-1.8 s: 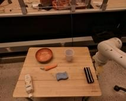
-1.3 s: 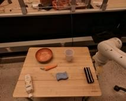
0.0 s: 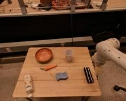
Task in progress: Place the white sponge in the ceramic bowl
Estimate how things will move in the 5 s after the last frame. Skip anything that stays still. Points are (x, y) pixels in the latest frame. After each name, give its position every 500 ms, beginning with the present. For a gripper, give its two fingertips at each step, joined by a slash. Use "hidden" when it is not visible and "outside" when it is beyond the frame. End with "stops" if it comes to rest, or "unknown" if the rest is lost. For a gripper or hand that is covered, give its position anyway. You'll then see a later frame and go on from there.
robot's right gripper: (96, 73)/(92, 59) (87, 73)/(83, 59) (81, 75)/(76, 61) (77, 77)/(72, 64) (71, 79)/(66, 66) (68, 80)/(62, 68) (67, 81)/(60, 69) (66, 81)/(59, 69) (65, 81)/(58, 69) (64, 81)/(58, 69) (63, 81)/(57, 69)

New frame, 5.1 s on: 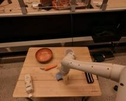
blue-gray sponge: (62, 76) (62, 76) (62, 76) (62, 76) (62, 76) (61, 74) (60, 71) (60, 68) (58, 65) (55, 61) (53, 59)
robot's right gripper: (63, 81)/(57, 69) (62, 80)/(56, 69) (62, 80)/(56, 69) (62, 80)/(55, 69) (61, 80)/(55, 69) (59, 77)/(56, 72) (57, 72)/(57, 71) (56, 69)/(56, 68) (55, 64)/(54, 64) (52, 61)/(52, 61) (49, 59)/(48, 58)

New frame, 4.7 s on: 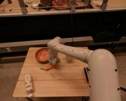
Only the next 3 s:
blue-gray sponge: (54, 60) (53, 58) (51, 56) (50, 54) (49, 53) (49, 53) (49, 55)
robot's right gripper: (51, 60)/(50, 60) (48, 58)/(48, 57) (47, 56)/(47, 55) (47, 55)/(46, 53) (47, 56)/(44, 51) (48, 57)/(42, 48) (47, 57)/(42, 48)

